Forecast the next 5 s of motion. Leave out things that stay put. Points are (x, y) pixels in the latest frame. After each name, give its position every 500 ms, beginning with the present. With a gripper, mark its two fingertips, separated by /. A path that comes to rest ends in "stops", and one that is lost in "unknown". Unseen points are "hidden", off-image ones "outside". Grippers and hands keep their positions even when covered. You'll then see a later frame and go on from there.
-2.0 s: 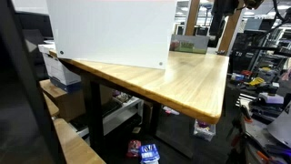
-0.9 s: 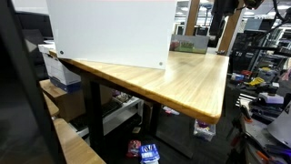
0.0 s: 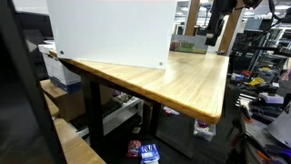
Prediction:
gripper: (212, 46)/(208, 46) (209, 39)/(203, 37) (207, 35)/(198, 31) (206, 33)/(196, 29) (208, 31)/(196, 28) (211, 30)/(198, 28) (212, 31)/(200, 28) (211, 31)/(198, 29) (208, 31)/(196, 29) stops

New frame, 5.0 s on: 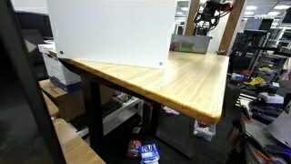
gripper: (207, 32)/(195, 29) (205, 32)/(193, 30) (200, 33)/(189, 30) (197, 35)/(185, 32) (194, 38)/(183, 35) (191, 40)/(179, 37) (190, 42)/(179, 40) (191, 43)/(179, 41) stops

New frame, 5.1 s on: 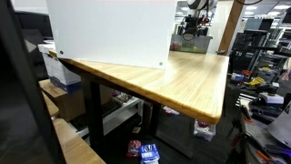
gripper: (193, 43)/(182, 41) (193, 43)/(182, 42) (192, 43)/(182, 42) (192, 43)/(182, 42) (190, 42)/(184, 41) (188, 40)/(187, 40) (189, 39)/(186, 39) (191, 40)/(185, 39) (194, 37)/(183, 36) stops

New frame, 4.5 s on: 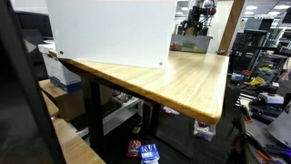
gripper: (195, 37)/(184, 36) (195, 37)/(185, 36) (194, 36)/(184, 35) (192, 35)/(183, 35) (190, 36)/(181, 36) (190, 35)/(182, 35) (190, 36)/(182, 36) (190, 37)/(182, 37) (189, 37)/(181, 37) (188, 38)/(182, 39) (191, 38)/(185, 38)

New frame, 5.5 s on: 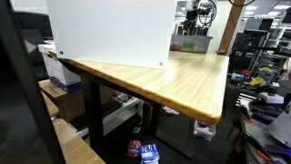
gripper: (191, 35)/(186, 36) (187, 36)/(182, 37) (183, 38)/(179, 39) (182, 40)/(179, 40) (183, 39)/(179, 40) (184, 39)/(181, 39) (184, 40)/(182, 40) (185, 40)/(182, 40) (186, 40)/(184, 41) stops

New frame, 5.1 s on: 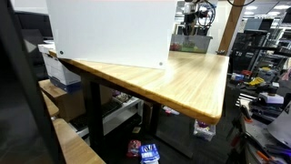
gripper: (187, 41)/(186, 41) (187, 41)/(186, 41) (188, 41)/(187, 41) (188, 41)/(187, 41) (188, 41)/(188, 41) (188, 36)/(187, 36) (188, 31)/(188, 31) (191, 33)/(189, 32) (194, 36)/(191, 35) stops

